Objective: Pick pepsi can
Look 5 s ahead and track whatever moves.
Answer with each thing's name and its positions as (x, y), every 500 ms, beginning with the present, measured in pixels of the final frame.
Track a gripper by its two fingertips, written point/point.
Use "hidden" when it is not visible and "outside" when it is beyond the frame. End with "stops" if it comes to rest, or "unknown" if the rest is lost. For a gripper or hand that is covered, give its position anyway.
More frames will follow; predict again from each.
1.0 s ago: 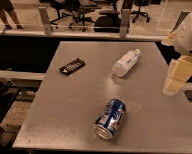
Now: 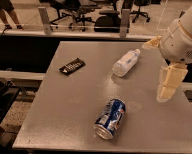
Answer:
blue Pepsi can: (110, 119) (110, 119) (110, 119) (110, 119) (110, 119) (110, 118) (109, 118) (109, 109) (110, 101) (112, 84) (113, 77)
robot gripper with yellow fingers: (143, 47)/(160, 101) (124, 55)/(152, 110) (106, 66)/(143, 118) (96, 78)/(137, 125) (91, 88)/(135, 130) (92, 95)/(131, 131) (100, 107)/(121, 126) (102, 99)/(121, 118) (104, 91)/(121, 110) (106, 73)/(124, 93) (109, 64)/(125, 86)

